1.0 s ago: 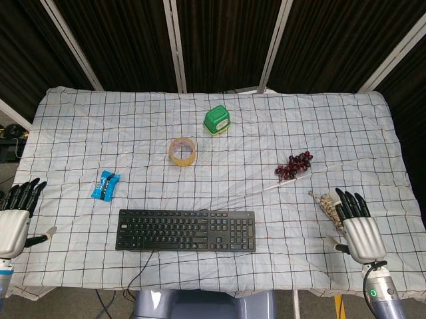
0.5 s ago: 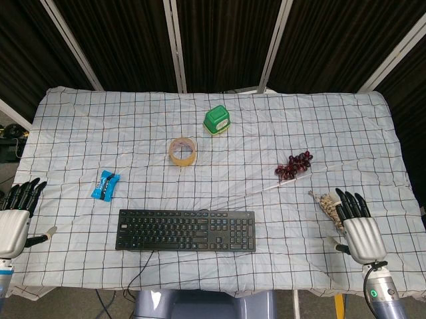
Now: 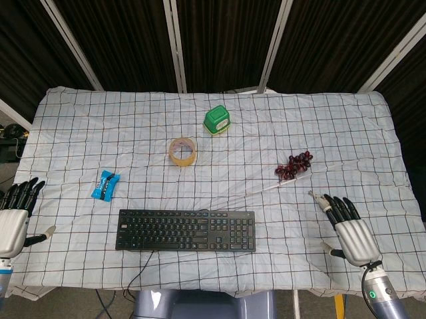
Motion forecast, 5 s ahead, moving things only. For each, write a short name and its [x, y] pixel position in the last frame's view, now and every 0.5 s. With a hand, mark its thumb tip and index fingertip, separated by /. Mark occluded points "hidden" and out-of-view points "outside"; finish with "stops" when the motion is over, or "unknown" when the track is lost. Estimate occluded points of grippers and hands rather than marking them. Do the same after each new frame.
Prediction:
right robot hand: [322, 243]/[317, 197] [307, 270]/[287, 231] [299, 271]/[279, 239] [290, 268]/[270, 238] [278, 264]/[260, 235] [266, 259]/[250, 230] [258, 255]/[242, 226] [249, 255]/[234, 225] [246, 255]/[232, 227] [243, 255]/[230, 227] [248, 244]/[236, 218]

